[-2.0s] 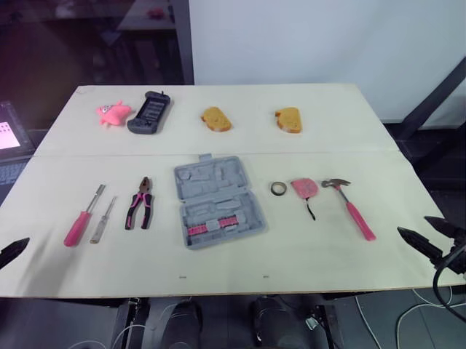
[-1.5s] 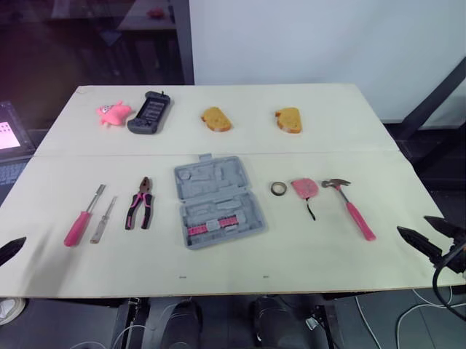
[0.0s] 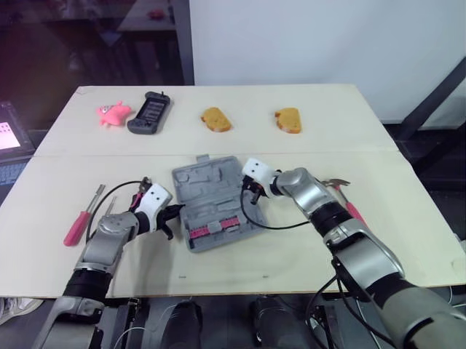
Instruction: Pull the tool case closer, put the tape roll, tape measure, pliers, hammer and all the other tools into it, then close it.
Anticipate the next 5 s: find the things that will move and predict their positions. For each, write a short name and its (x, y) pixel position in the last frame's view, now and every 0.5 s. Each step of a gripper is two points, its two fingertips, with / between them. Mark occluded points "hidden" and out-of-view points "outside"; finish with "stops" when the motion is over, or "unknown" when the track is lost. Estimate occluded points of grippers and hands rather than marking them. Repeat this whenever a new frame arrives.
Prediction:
grey tool case: (218, 203) (217, 238) (218, 254) (218, 258) stops
left gripper: (185, 205)/(183, 205) (182, 234)/(180, 234) (183, 247)/(181, 246) (182, 252)/(180, 251) (183, 252)/(181, 251) (177, 253)/(174, 251) (121, 249)/(117, 246) (38, 246)/(24, 236) (45, 258)/(24, 243) (155, 249)/(143, 220) (165, 249)/(153, 218)
right gripper: (245, 187)/(246, 185) (252, 227)/(253, 224) (256, 246)/(257, 243) (256, 246)/(257, 243) (257, 248)/(258, 245) (268, 246)/(270, 244) (313, 227)/(319, 221) (388, 236)/(407, 217) (374, 236)/(394, 215) (274, 207)/(288, 182) (271, 202)/(281, 185)

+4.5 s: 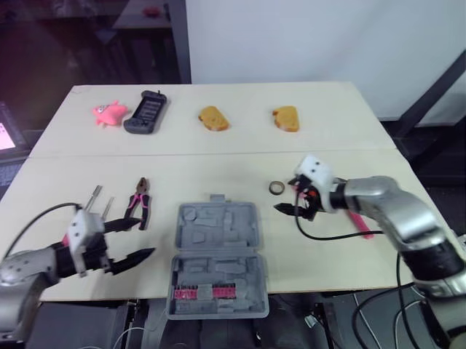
black tape roll: (275, 188) (273, 190) (272, 191) (266, 188) (230, 193) (189, 209) hidden hidden (186, 214) stops
left gripper: (155, 249)/(143, 220) (165, 249)/(153, 218) (175, 250)/(163, 217) (175, 245)/(162, 213) (162, 242)/(147, 213) (153, 244)/(135, 218) (151, 244)/(133, 219) (150, 249)/(133, 222) (149, 247)/(133, 222) stops
right gripper: (274, 207)/(288, 182) (271, 202)/(281, 185) (269, 197)/(274, 188) (261, 191)/(264, 187) (224, 197)/(227, 193) (182, 214)/(185, 210) (180, 217)/(182, 213) (181, 218)/(183, 213) (179, 221)/(182, 210) (175, 215)/(179, 206) (173, 213)/(176, 207)

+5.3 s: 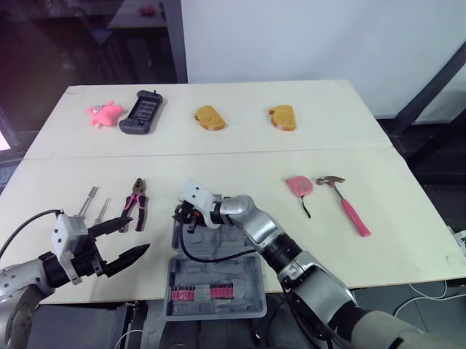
left gripper: (151, 244)/(133, 218) (151, 244)/(133, 218) (151, 244)/(133, 219) (148, 245)/(130, 220) (141, 246)/(123, 221) (133, 247)/(116, 222) (54, 252)/(27, 236) (28, 256)/(1, 243) (82, 255)/(62, 234) (151, 254)/(139, 221) (165, 256)/(156, 220)
right gripper: (173, 217)/(175, 211) (172, 217)/(175, 211) (175, 217)/(177, 212) (181, 211)/(184, 206) (194, 196)/(197, 190) (206, 180)/(210, 173) (330, 229)/(347, 210) (360, 246)/(380, 226) (333, 229)/(356, 214) (298, 207)/(324, 198) (296, 202)/(313, 197)

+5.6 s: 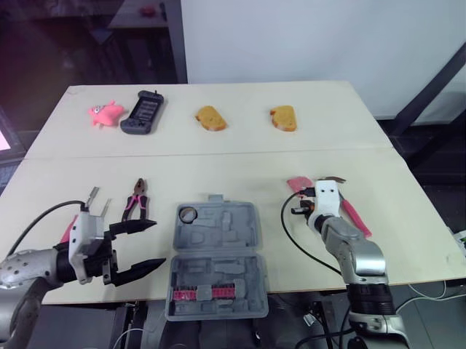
black tape roll: (189, 214) (189, 214) (199, 214) (199, 214) (199, 214) (193, 214) (193, 214) (193, 214) (193, 214) (193, 214) (189, 214)
pink tape measure: (301, 187) (304, 210) (305, 268) (303, 276) (301, 276) (296, 265) (296, 266) (296, 267) (296, 267) (264, 221) (250, 218)
left gripper: (167, 259)/(157, 222) (173, 266)/(167, 228) (178, 268)/(175, 230) (180, 267)/(178, 228) (180, 267)/(178, 228) (180, 266)/(178, 228) (180, 266)/(177, 227) (180, 266)/(176, 227) (181, 264)/(175, 226) (177, 257)/(171, 221) (174, 249)/(167, 215)
right gripper: (303, 202)/(307, 201) (304, 226)/(308, 225) (299, 285)/(302, 284) (303, 294)/(307, 292) (297, 300)/(312, 290) (331, 292)/(333, 276) (319, 289)/(315, 265) (306, 287)/(297, 254) (299, 283)/(291, 251) (264, 236)/(263, 206) (247, 230)/(251, 206)

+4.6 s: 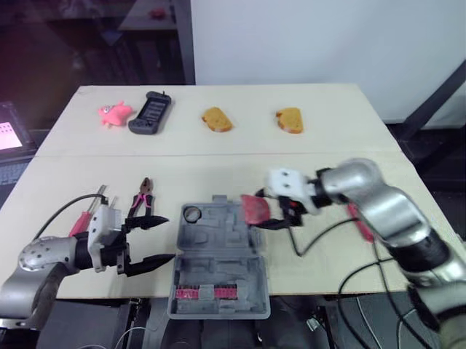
pink tape measure: (256, 209) (248, 220) (245, 218) (240, 216) stops
right gripper: (255, 225)/(256, 194) (245, 232)/(250, 209) (245, 229)/(249, 206) (242, 227)/(244, 204) (238, 222)/(243, 199) (234, 214)/(240, 196) (236, 208)/(237, 202) (237, 208)/(239, 203) (239, 210)/(241, 202) (241, 212)/(244, 203) (242, 217)/(245, 210)

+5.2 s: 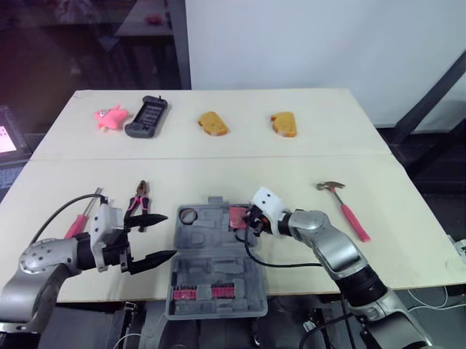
left gripper: (178, 251)/(168, 217) (156, 246)/(145, 214) (114, 245)/(97, 219) (30, 262)/(2, 247) (48, 259)/(25, 241) (146, 259)/(134, 227) (171, 240)/(155, 211) (150, 214)/(124, 202) (139, 207)/(111, 203) (151, 205)/(126, 201) (154, 205)/(131, 203)
right gripper: (243, 219)/(246, 212) (270, 211)/(274, 204) (315, 212)/(323, 202) (385, 256)/(408, 235) (378, 246)/(402, 228) (340, 208)/(370, 198) (314, 198)/(339, 186) (280, 208)/(295, 184) (268, 228)/(274, 192) (258, 237)/(261, 196) (256, 238)/(259, 197)

